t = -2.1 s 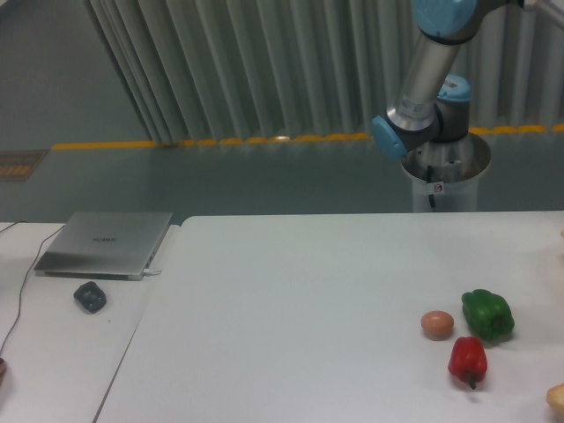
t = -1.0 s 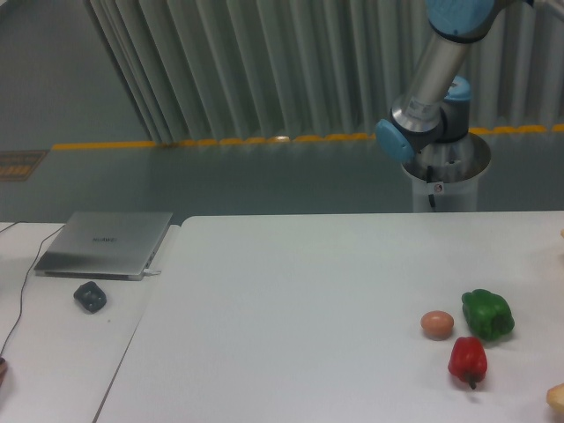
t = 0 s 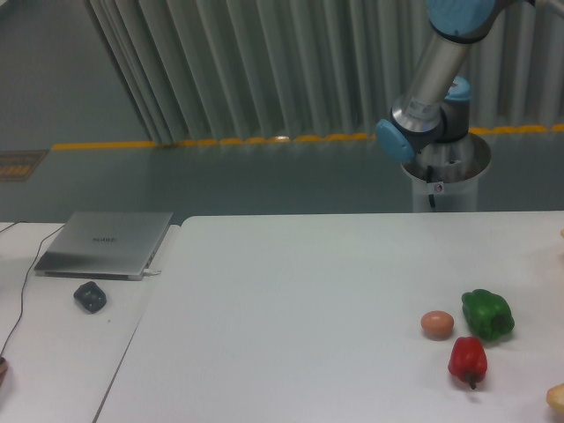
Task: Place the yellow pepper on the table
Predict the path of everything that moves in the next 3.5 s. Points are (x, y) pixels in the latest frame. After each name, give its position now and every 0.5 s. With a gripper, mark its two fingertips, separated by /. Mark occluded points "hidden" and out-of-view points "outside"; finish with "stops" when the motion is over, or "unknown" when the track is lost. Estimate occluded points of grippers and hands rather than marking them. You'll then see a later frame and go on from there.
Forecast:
yellow bell pepper: hidden hidden (562, 261) (547, 278) (537, 293) (530, 308) (537, 309) (539, 325)
gripper: outside outside outside outside/(559, 277) (557, 300)/(548, 287) (548, 318)/(539, 305) (561, 321)/(551, 304) outside/(544, 286)

